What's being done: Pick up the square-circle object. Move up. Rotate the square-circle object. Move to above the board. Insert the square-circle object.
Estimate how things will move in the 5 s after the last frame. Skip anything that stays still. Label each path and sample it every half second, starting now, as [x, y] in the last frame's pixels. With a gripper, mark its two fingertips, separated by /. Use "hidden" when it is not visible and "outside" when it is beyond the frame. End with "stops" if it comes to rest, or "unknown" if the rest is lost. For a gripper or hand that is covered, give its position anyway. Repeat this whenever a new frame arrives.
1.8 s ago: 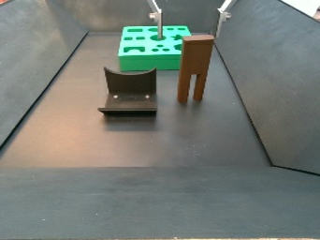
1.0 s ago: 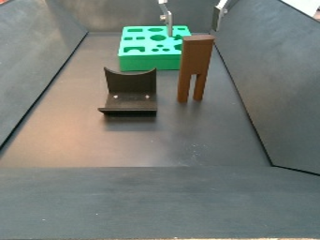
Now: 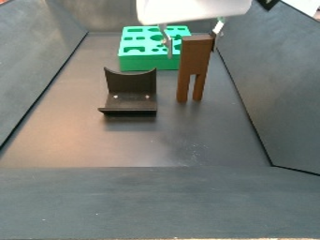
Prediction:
brown two-legged square-circle peg: [194, 67] [190, 67] [186, 66] [184, 55] [194, 38] [204, 21] [207, 15] stops
gripper: [172, 55]/[209, 50] [181, 57]/[198, 54] [178, 55]/[194, 53] [175, 49]/[192, 47] [180, 27]/[198, 26] outside outside outside outside outside outside

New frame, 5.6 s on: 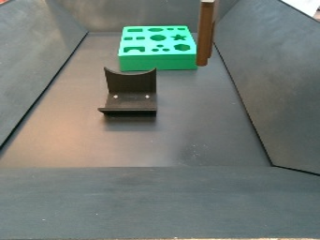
brown two-legged square-circle peg: [207, 16] [207, 16] [207, 15] [207, 15] [207, 19] [205, 40] [202, 57] [201, 67] stops
gripper: outside outside outside outside outside [215, 28]/[196, 28] [210, 54]/[193, 55] [209, 56]/[192, 56] [216, 56]/[185, 56] [223, 36]/[182, 35] [227, 21]/[186, 22]

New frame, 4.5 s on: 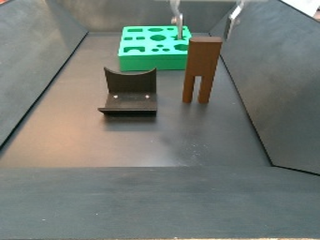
gripper: [223, 36]/[182, 35] [227, 21]/[186, 22] [223, 19]/[189, 25] [218, 17]/[195, 28] [211, 16]/[202, 29] [204, 15]/[211, 30] [197, 16]/[219, 30] [191, 16]/[225, 29] [187, 18]/[229, 27] [186, 20]/[230, 25] [186, 26]/[229, 26]

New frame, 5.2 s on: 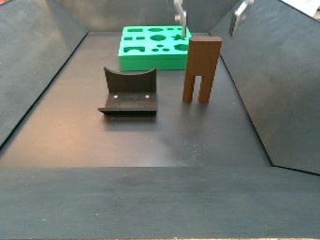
brown two-legged square-circle peg: [201, 68] [202, 69] [201, 50] [204, 20] [207, 0] [210, 0] hidden hidden hidden hidden [181, 0]
gripper: [186, 38]/[227, 38] [190, 60]/[214, 60] [192, 40]/[211, 41] [196, 4]/[216, 7] outside outside outside outside outside outside outside

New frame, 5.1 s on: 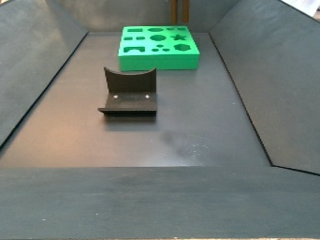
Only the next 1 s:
brown two-legged square-circle peg: [181, 0] [179, 4] [177, 9]

